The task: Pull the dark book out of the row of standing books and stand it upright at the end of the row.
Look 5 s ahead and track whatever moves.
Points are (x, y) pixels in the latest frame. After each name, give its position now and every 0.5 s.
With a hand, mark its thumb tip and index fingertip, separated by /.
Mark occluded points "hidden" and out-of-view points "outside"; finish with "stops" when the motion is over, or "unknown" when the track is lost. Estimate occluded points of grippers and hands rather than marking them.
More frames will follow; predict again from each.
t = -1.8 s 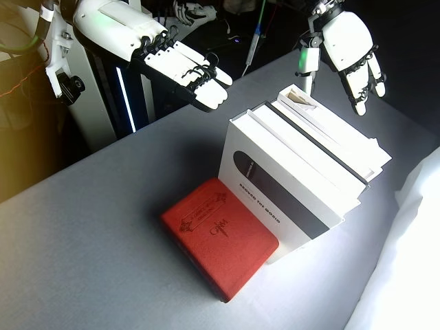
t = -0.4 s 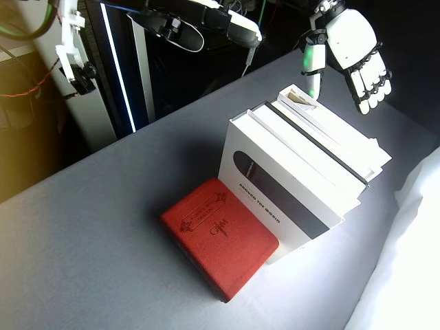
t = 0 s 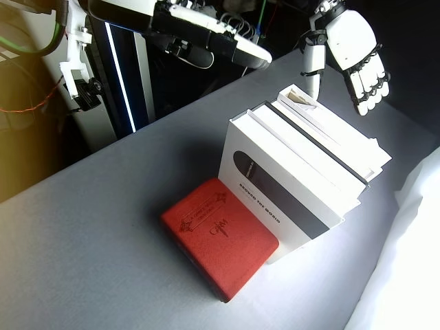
left robot hand: (211, 63)/(270, 59) (214, 58)/(272, 50) (212, 57)/(268, 55) (212, 57)/(268, 53) (214, 54)/(271, 49) (216, 50)/(273, 46) (216, 51)/(273, 48) (212, 58)/(268, 62) (211, 58)/(266, 63) (211, 56)/(266, 59) (212, 54)/(268, 55)
right robot hand: (312, 100)/(363, 114) (306, 100)/(354, 119) (303, 101)/(351, 120) (302, 102)/(348, 122) (296, 104)/(344, 123) (292, 107)/(341, 123) (288, 107)/(339, 123) (284, 106)/(336, 122) (283, 105)/(335, 122) (281, 106)/(334, 122) (274, 108)/(329, 122)

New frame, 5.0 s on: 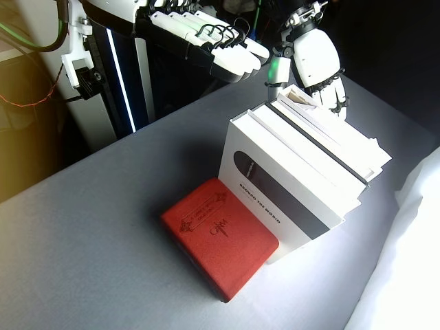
dark hardcover book: (287, 176) (287, 176) (287, 176) (290, 180) (291, 181) (291, 181) (291, 180) (286, 171) (276, 162) (272, 159) (273, 160)
white "Around the World" book: (271, 192) (271, 192) (271, 192) (271, 194) (271, 194) (271, 194) (271, 193) (270, 191) (264, 183) (261, 179) (262, 180)
left robot hand: (212, 54)/(268, 55) (215, 60)/(270, 67) (222, 75)/(278, 88) (226, 84)/(283, 99) (235, 80)/(291, 94) (230, 88)/(287, 104) (221, 94)/(280, 113) (209, 85)/(266, 103) (189, 75)/(245, 91) (182, 71)/(238, 86) (207, 54)/(262, 59)

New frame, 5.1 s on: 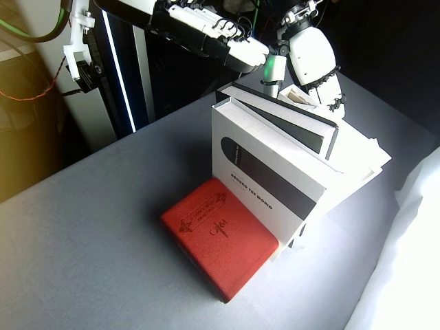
dark hardcover book: (273, 160) (273, 160) (273, 160) (274, 159) (273, 159) (272, 158) (269, 155) (265, 152) (257, 152) (251, 153) (250, 156)
white "Around the World" book: (262, 180) (262, 180) (262, 180) (263, 179) (263, 180) (263, 180) (263, 180) (264, 180) (264, 184) (266, 190) (267, 192)
left robot hand: (213, 50)/(268, 52) (203, 69)/(266, 49) (190, 75)/(247, 74) (182, 76)/(234, 86) (180, 74)/(232, 83) (176, 74)/(229, 82) (172, 78)/(225, 81) (167, 79)/(220, 78) (154, 86)/(206, 91) (146, 93)/(196, 102) (146, 100)/(194, 112)

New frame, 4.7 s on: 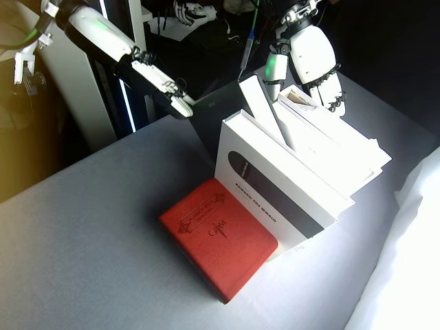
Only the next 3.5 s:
dark hardcover book: (250, 154) (249, 158) (248, 162) (248, 164) (247, 167) stops
left robot hand: (145, 94)/(195, 104) (147, 103)/(194, 117) (149, 112)/(194, 129) (158, 100)/(204, 113) (168, 81)/(216, 90) (180, 64)/(230, 67) (195, 50)/(247, 48) (210, 36)/(265, 29)

